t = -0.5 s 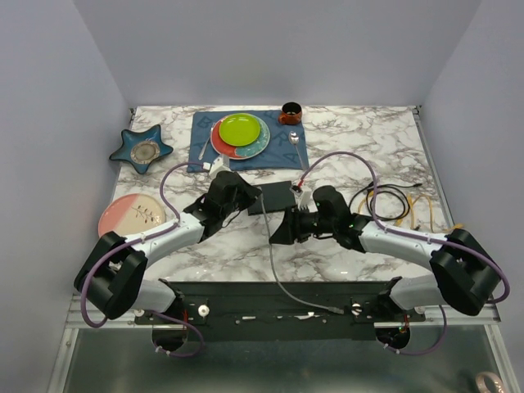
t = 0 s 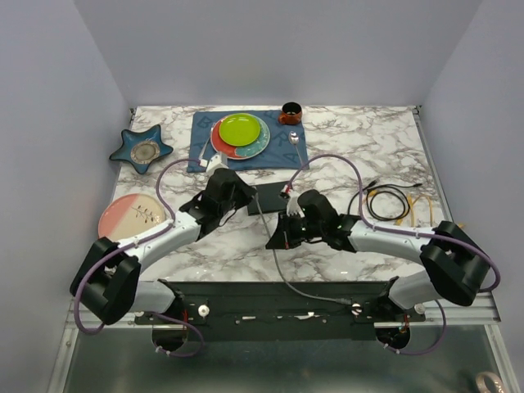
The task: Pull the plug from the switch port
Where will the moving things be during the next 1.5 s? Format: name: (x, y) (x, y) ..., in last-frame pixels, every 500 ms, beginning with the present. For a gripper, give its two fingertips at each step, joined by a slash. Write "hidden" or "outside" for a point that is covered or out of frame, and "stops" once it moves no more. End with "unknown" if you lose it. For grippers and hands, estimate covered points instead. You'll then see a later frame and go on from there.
grey ethernet cable: (282, 273) (318, 221) (359, 210) (359, 210)
yellow ethernet cable: (403, 216) (397, 217) (386, 219) (403, 216)
robot's left gripper: (254, 190)/(255, 190) (208, 201)/(227, 187) (207, 210)/(227, 196) (206, 214)/(228, 201)
robot's right gripper: (268, 245)/(268, 245) (339, 160)/(339, 160) (364, 162)/(378, 173) (292, 184)/(309, 181)

